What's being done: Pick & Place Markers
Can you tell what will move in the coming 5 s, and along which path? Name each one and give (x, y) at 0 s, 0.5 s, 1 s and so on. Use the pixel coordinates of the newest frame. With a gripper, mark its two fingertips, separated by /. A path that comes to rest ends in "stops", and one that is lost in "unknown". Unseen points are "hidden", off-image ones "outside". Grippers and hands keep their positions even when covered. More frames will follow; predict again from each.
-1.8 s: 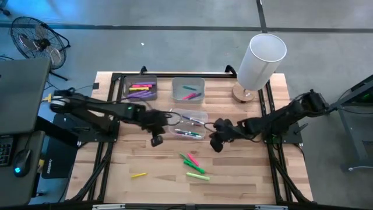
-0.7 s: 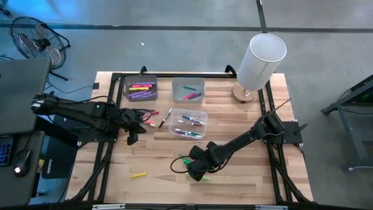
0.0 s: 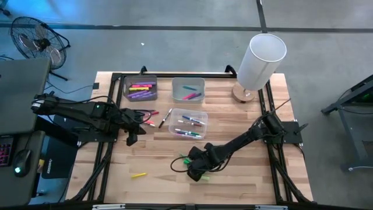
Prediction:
pink marker: hidden hidden hidden (199, 147) (195, 113) hidden hidden hidden (189, 90) stops
robot's right gripper: (196, 164)/(197, 161) (199, 158)/(200, 155) (201, 160)/(201, 159) (202, 148)/(202, 147) (189, 101)/(190, 100) (187, 87)/(188, 86) (188, 88)/(190, 85) (189, 92)/(190, 89) (190, 103)/(191, 102) (192, 133)/(192, 133) (200, 157)/(200, 157)

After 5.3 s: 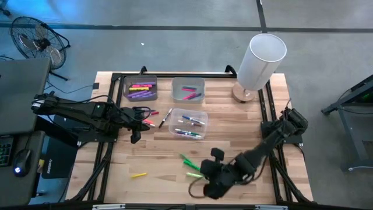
robot's right gripper: (202, 172)/(202, 172) (193, 185)/(193, 185) (191, 182)/(191, 182) (193, 180)/(193, 180) (193, 176)/(193, 176) (189, 167)/(189, 167) (189, 167)/(189, 166) (190, 167)/(191, 164) (192, 168)/(193, 165) (196, 168)/(197, 165) (201, 168)/(201, 165)

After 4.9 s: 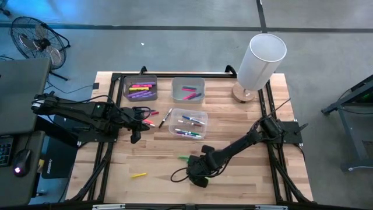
thick green marker: (196, 165) (198, 163) (200, 160) (207, 150) (212, 128) (211, 116) (209, 116) (209, 116) (207, 113) hidden hidden
robot's left gripper: (149, 129)/(149, 129) (149, 129)/(149, 129) (150, 129)/(150, 129) (156, 129)/(156, 129) (178, 126)/(177, 132) (207, 110)/(210, 121) (218, 110)/(220, 119) (218, 113)/(219, 115) (218, 113)/(218, 115) (192, 99)/(193, 101) (150, 87)/(150, 89)
robot's right gripper: (200, 168)/(201, 165) (203, 169)/(204, 166) (205, 168)/(205, 166) (211, 154)/(212, 151) (211, 132)/(211, 130) (209, 119)/(209, 116) (208, 119)/(209, 116) (208, 119)/(209, 116) (208, 118)/(209, 115) (209, 115)/(210, 109) (210, 109)/(213, 104)

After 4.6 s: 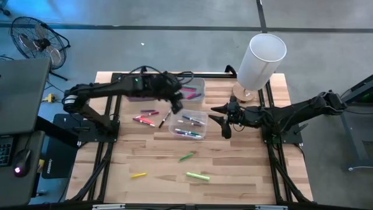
robot's left gripper: (184, 96)/(184, 97) (146, 87)/(146, 90) (141, 82)/(142, 85) (152, 93)/(153, 94) (150, 114)/(151, 116) (148, 121)/(148, 126) (148, 121)/(147, 126) (147, 121)/(147, 126) (147, 124)/(146, 129) (146, 126)/(145, 130) (146, 130)/(145, 131)
robot's right gripper: (209, 116)/(211, 110) (211, 108)/(214, 103) (212, 104)/(216, 100) (210, 110)/(213, 105) (209, 118)/(211, 112) (210, 121)/(212, 115) (211, 116)/(213, 111) stops

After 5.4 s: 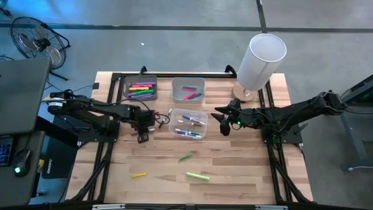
white marker with magenta cap: (143, 132) (156, 123) (172, 121) (189, 123) stops
robot's left gripper: (147, 132)/(147, 133) (154, 127)/(155, 128) (181, 121)/(181, 121) (188, 123)/(187, 126) (180, 122)/(180, 126) (151, 132)/(152, 135) (137, 146)/(138, 149) (138, 163)/(139, 166) (136, 173)/(137, 177) (138, 172)/(139, 175) (145, 170)/(145, 171)
robot's right gripper: (211, 114)/(214, 109) (211, 114)/(214, 109) (211, 114)/(214, 110) (210, 120)/(212, 115) (212, 122)/(214, 117) (212, 122)/(214, 117) (213, 137)/(213, 137) (219, 161)/(219, 161) (223, 173)/(223, 173) (227, 180)/(227, 180) (229, 183)/(229, 183)

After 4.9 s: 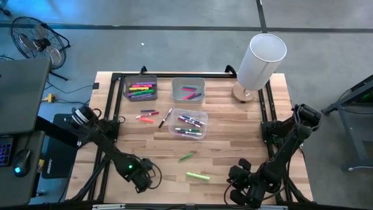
pale green highlighter: (198, 176) (198, 176) (198, 176) (198, 176) (198, 176) (198, 176) (198, 176) (198, 176) (198, 176) (198, 175) (194, 154)
robot's left gripper: (141, 173)/(141, 174) (167, 143)/(167, 144) (186, 91)/(187, 91) (187, 87)/(187, 91) (190, 98)/(190, 98) (187, 132)/(187, 132) (157, 137)/(157, 137) (150, 139)/(150, 139) (149, 141)/(149, 141) (150, 141)/(150, 141) (159, 138)/(159, 142)
robot's right gripper: (228, 182)/(228, 182) (221, 174)/(221, 174) (217, 142)/(217, 142) (215, 132)/(215, 132) (216, 139)/(216, 139) (214, 138)/(214, 138) (206, 142)/(206, 142) (198, 168)/(198, 168) (199, 180)/(200, 174) (208, 178)/(209, 173) (198, 160)/(199, 158)

